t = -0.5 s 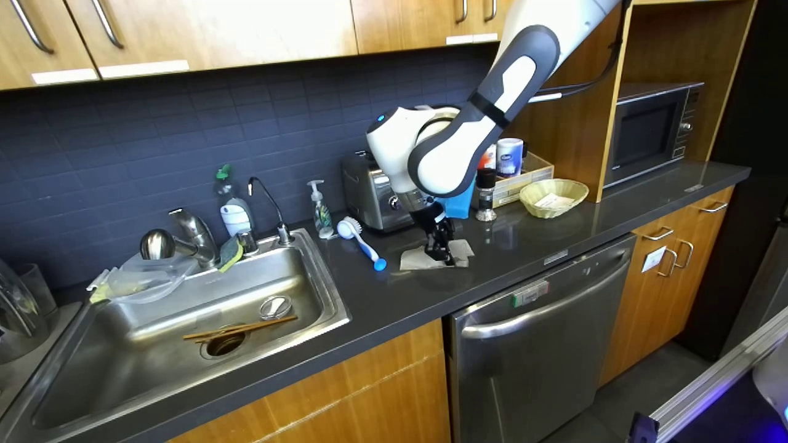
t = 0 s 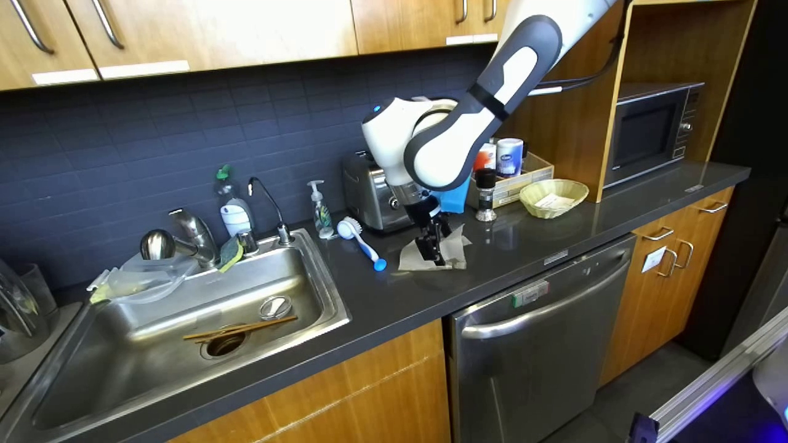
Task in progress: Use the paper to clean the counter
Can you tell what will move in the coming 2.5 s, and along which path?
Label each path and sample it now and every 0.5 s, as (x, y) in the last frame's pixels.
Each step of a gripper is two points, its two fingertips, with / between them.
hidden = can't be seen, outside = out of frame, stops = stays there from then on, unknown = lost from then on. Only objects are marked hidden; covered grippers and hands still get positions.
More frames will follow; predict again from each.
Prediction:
gripper: (448, 238)/(441, 263) (441, 228)/(433, 256) (452, 225)/(440, 251) (471, 218)/(453, 241) (489, 216)/(468, 237) (507, 208)/(483, 227)

